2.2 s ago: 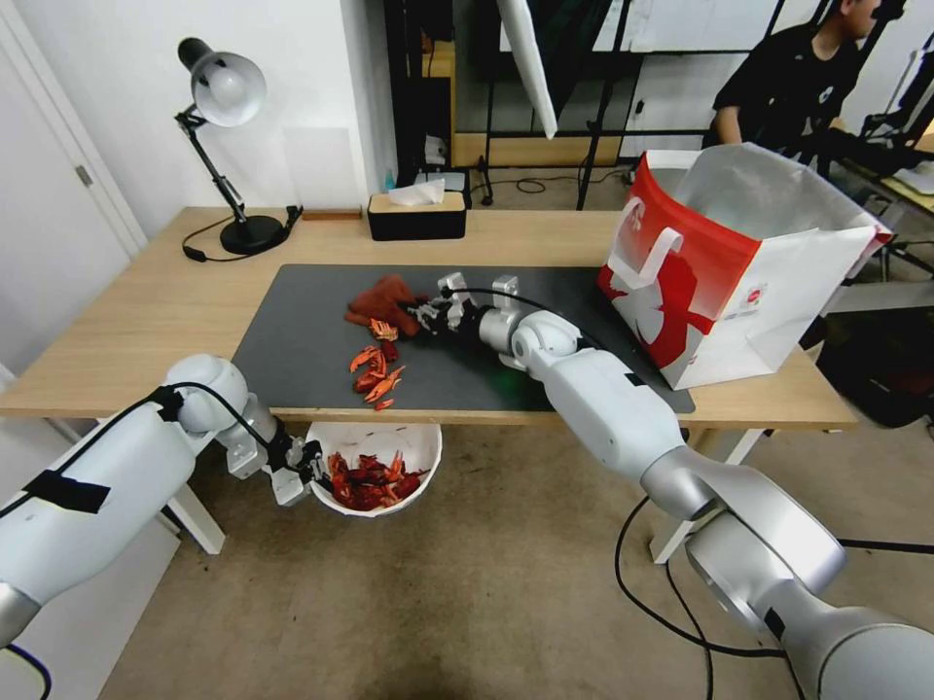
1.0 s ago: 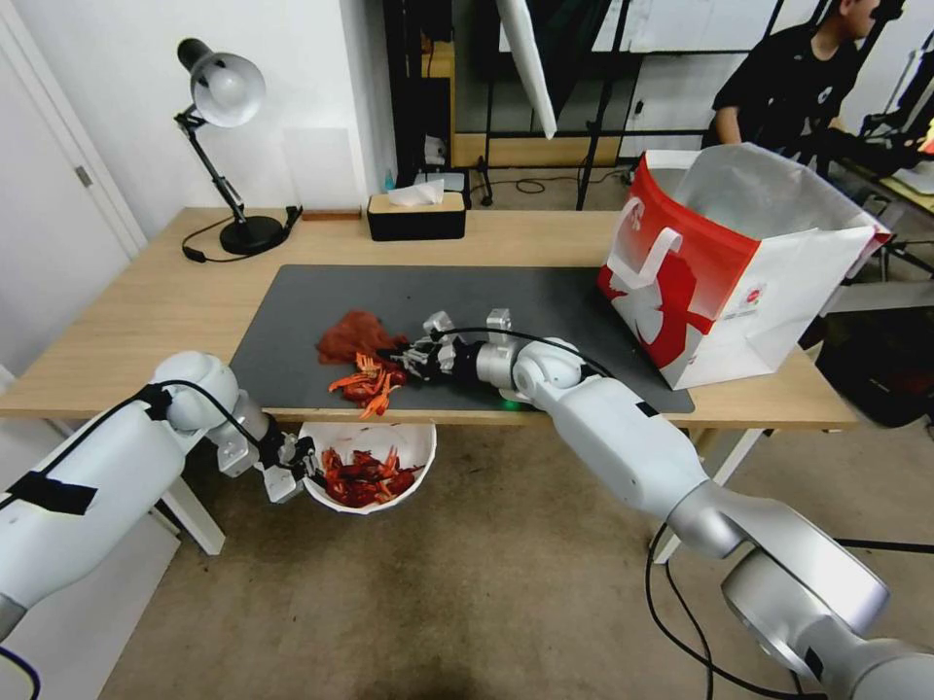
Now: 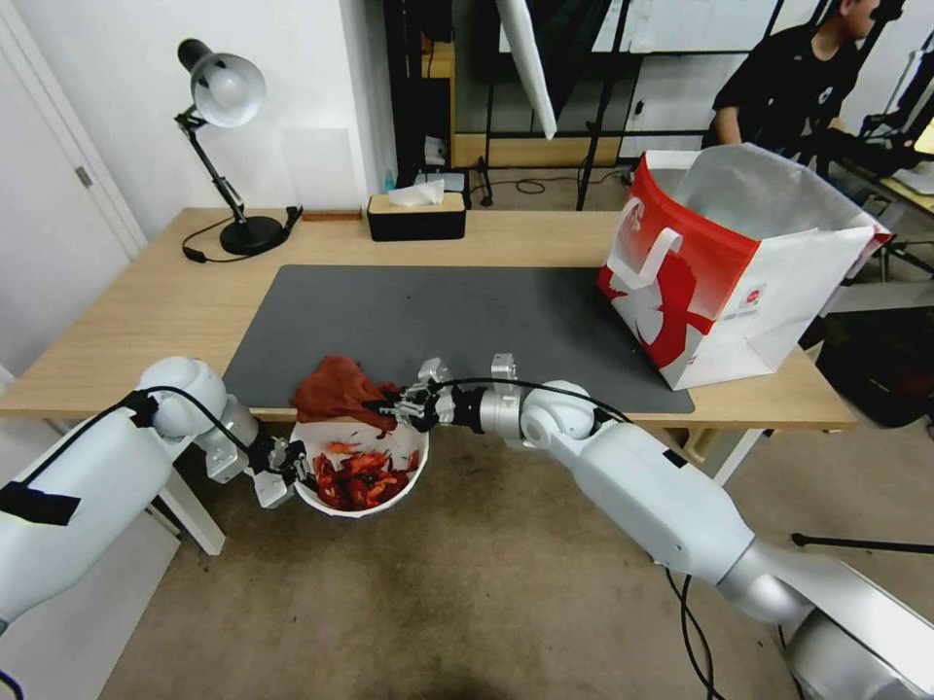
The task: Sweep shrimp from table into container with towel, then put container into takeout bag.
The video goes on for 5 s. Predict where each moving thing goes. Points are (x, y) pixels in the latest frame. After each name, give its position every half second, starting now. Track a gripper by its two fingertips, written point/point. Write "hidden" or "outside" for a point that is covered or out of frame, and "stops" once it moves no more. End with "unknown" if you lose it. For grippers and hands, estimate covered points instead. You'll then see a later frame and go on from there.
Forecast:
rust-red towel: (343, 394) (365, 356) (388, 317) (431, 301) (506, 318) (566, 332) (568, 337) (569, 341) stops
white plastic container: (359, 456) (358, 459) (358, 462) (359, 464) (361, 466) (362, 468) (356, 474) (350, 480) (356, 489) (363, 493) (385, 528)
pile of red shrimp: (362, 465) (364, 468) (366, 471) (369, 474) (371, 476) (371, 480) (365, 486) (359, 493) (362, 507) (369, 512) (387, 553)
robot's left gripper: (317, 490)/(317, 490) (315, 492)/(315, 492) (313, 495)/(313, 495) (315, 498)/(315, 499) (322, 500)/(321, 500) (322, 502)/(321, 502) (322, 506)/(322, 506) (309, 518)/(309, 518) (312, 529)/(311, 529) (320, 534)/(320, 535) (336, 570)/(336, 570)
robot's right gripper: (370, 405)/(369, 407) (362, 424)/(361, 426) (365, 403)/(363, 405) (431, 282)/(429, 282) (568, 300)/(564, 299) (595, 321)/(558, 316) (607, 337)/(548, 331) (593, 329)/(530, 332) (623, 368)/(554, 375) (638, 431)/(566, 437) (632, 468)/(560, 476)

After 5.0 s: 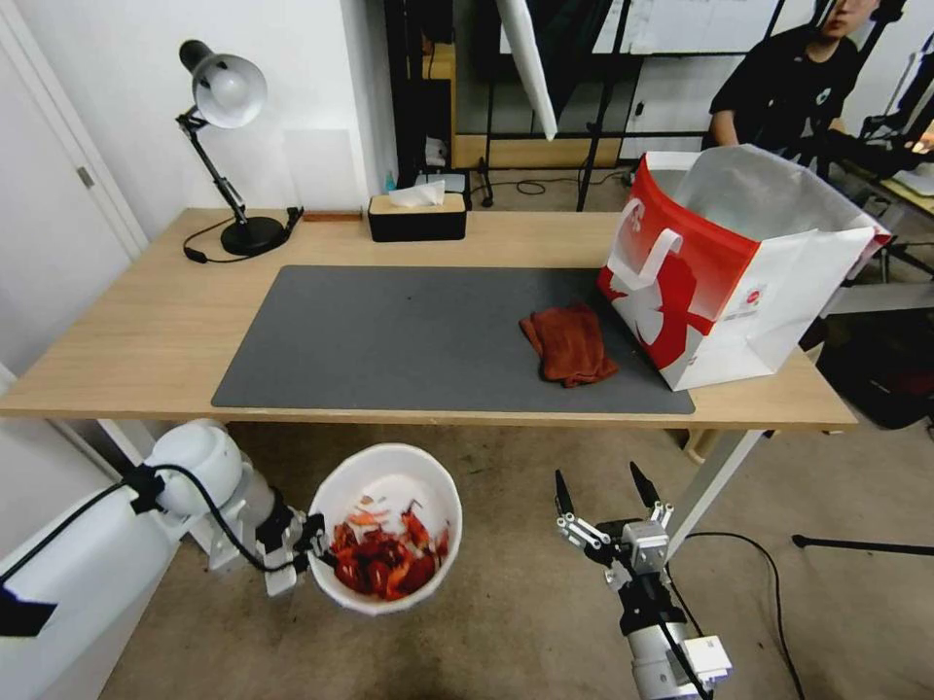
white plastic container: (385, 528) (401, 538) (401, 483) (402, 367) (429, 297) (506, 234) (583, 172) (674, 118) (740, 91) (726, 84) (741, 91)
pile of red shrimp: (387, 553) (409, 566) (409, 516) (406, 400) (427, 331) (501, 269) (575, 208) (658, 160) (720, 138) (709, 130) (725, 140)
robot's left gripper: (336, 570)/(336, 570) (351, 575)/(350, 575) (358, 534)/(358, 534) (373, 430)/(373, 430) (400, 364)/(400, 364) (471, 309)/(471, 309) (555, 242)/(555, 243) (636, 197)/(636, 197) (678, 177)/(677, 178) (665, 174)/(665, 174) (696, 184)/(695, 184)

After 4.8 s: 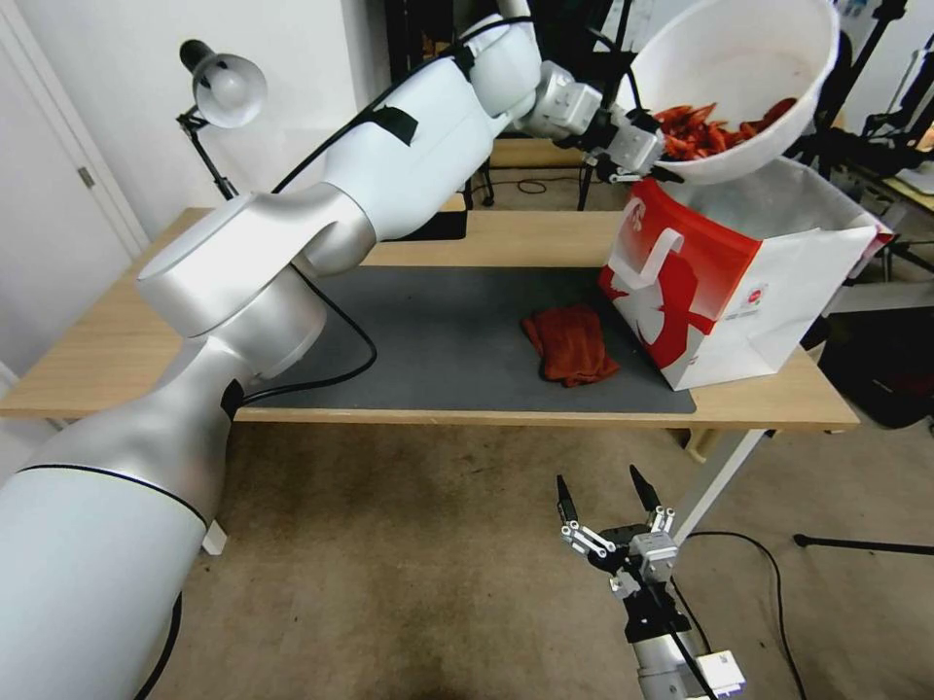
white plastic container: (728, 85) (753, 104) (747, 134) (746, 162) (723, 231) (721, 244) stops
pile of red shrimp: (714, 131) (736, 154) (730, 179) (730, 191) hidden hidden hidden hidden hidden hidden hidden
robot's left gripper: (683, 178)/(683, 178) (701, 200)/(701, 200) (691, 222)/(691, 223) (708, 208)/(693, 231) (728, 173)/(690, 235) (728, 115)/(718, 197) (758, 117)/(815, 172) (630, 163)/(700, 187) (484, 247)/(546, 263) (348, 329)/(409, 343) (308, 371)/(375, 382)

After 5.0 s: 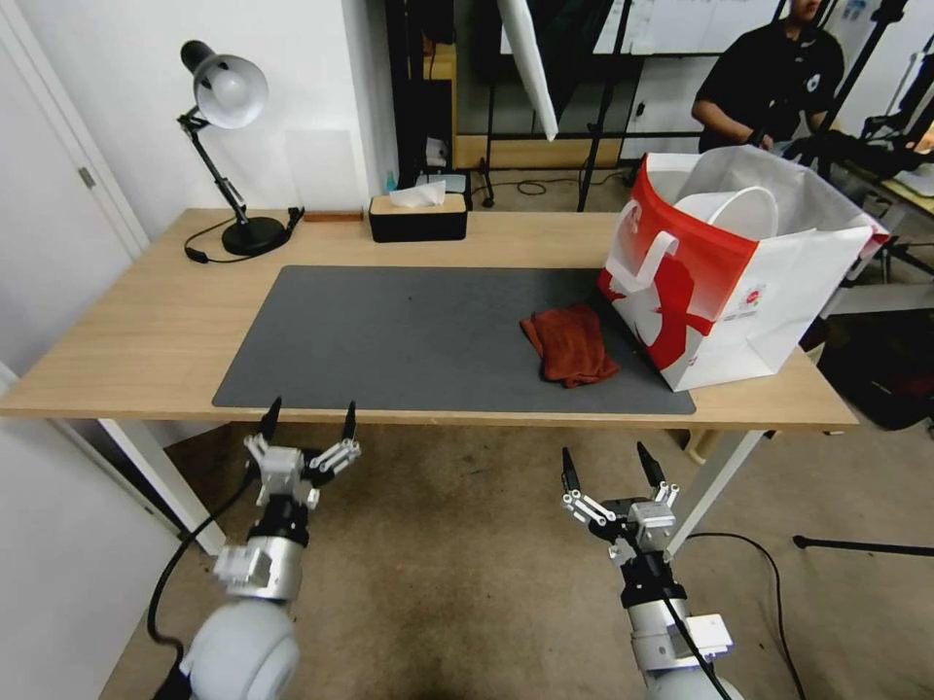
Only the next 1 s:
robot's left gripper: (308, 371)/(375, 382) (273, 428)/(343, 427) (274, 427)/(345, 426)
robot's right gripper: (634, 460)/(563, 466) (637, 440)/(566, 446) (636, 440)/(566, 446)

